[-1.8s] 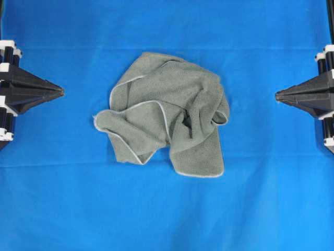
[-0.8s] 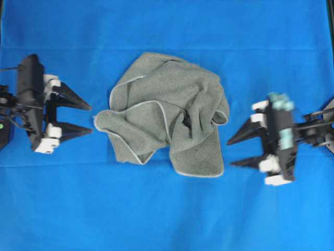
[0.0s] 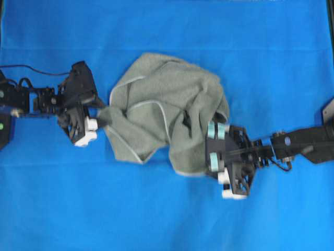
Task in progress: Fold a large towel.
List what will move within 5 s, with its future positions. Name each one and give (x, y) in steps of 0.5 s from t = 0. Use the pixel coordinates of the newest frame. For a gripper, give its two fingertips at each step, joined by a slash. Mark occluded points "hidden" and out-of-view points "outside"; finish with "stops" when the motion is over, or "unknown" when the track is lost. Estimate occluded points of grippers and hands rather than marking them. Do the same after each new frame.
grey towel: (167, 112) (167, 110) (166, 92) (164, 74) (163, 56) (173, 80) (182, 82) (188, 71) (185, 88) (184, 99) (184, 99)
robot's left gripper: (109, 106)/(114, 127) (111, 110)/(112, 114) (96, 67)/(96, 73) outside outside (1, 1)/(0, 7) outside outside (90, 90)/(91, 94) (91, 118)/(92, 122) (91, 108)/(97, 134)
robot's right gripper: (209, 185)/(208, 159) (213, 172)/(212, 161) (252, 93)/(253, 80) outside outside outside outside outside (283, 93)/(290, 86) (266, 137)/(271, 129) (256, 145)/(265, 127)

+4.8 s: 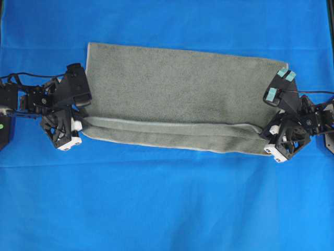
grey towel: (184, 99) (184, 99) (183, 100) (183, 100) (181, 96) (181, 85) (182, 81) (199, 98) (237, 101) (250, 104) (206, 122)
robot's left gripper: (92, 114)/(95, 128) (100, 101)/(102, 129) (106, 51)/(111, 80) (122, 34)/(127, 61) (116, 56)/(117, 60) (109, 43)/(110, 48) (111, 81)/(112, 87) (165, 177)/(164, 184) (282, 216)/(282, 224) (259, 211)/(261, 218) (167, 190)/(168, 195)
robot's right gripper: (260, 139)/(264, 131) (252, 152)/(262, 124) (264, 85)/(284, 61) (251, 70)/(267, 48) (251, 66)/(256, 58) (263, 43)/(271, 33) (268, 30)/(277, 20) outside outside (232, 4)/outside (174, 22)/(179, 12)

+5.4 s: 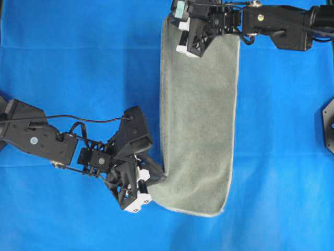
grey towel: (198, 119) (194, 115) (189, 114) (183, 114) (182, 113) (181, 114) (181, 112) (185, 96) (184, 105) (182, 132) (182, 134)
robot's left gripper: (161, 186)/(162, 191) (160, 174)/(167, 207) (135, 147)/(134, 186) (123, 58)/(126, 97) (138, 0)/(152, 30) (156, 4)/(170, 26) (159, 19)/(161, 23) outside (157, 39)/(159, 44) (139, 130)/(138, 136) (134, 157)/(133, 162)
robot's right gripper: (170, 19)/(174, 8) (171, 21)/outside (195, 31)/outside (238, 53)/(251, 19) (230, 33)/(247, 7) (216, 37)/(231, 15) (217, 30)/(223, 21) (231, 1)/outside (234, 50)/(240, 38) (225, 127)/(228, 116) (217, 154)/(219, 142)

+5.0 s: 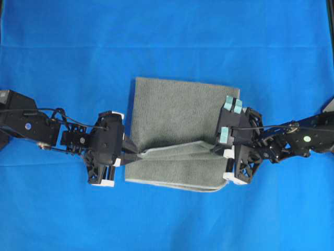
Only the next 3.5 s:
robot's left gripper: (134, 157)/(133, 162) (132, 161)/(124, 189) (124, 172)/(113, 200) (87, 144)/(71, 180) (46, 106)/(36, 140) (41, 98)/(35, 128) stops
robot's right gripper: (217, 154)/(219, 143) (212, 179)/(216, 149) (216, 199)/(217, 166) (247, 154)/(249, 116) (290, 117)/(293, 81) (291, 106)/(298, 74) stops

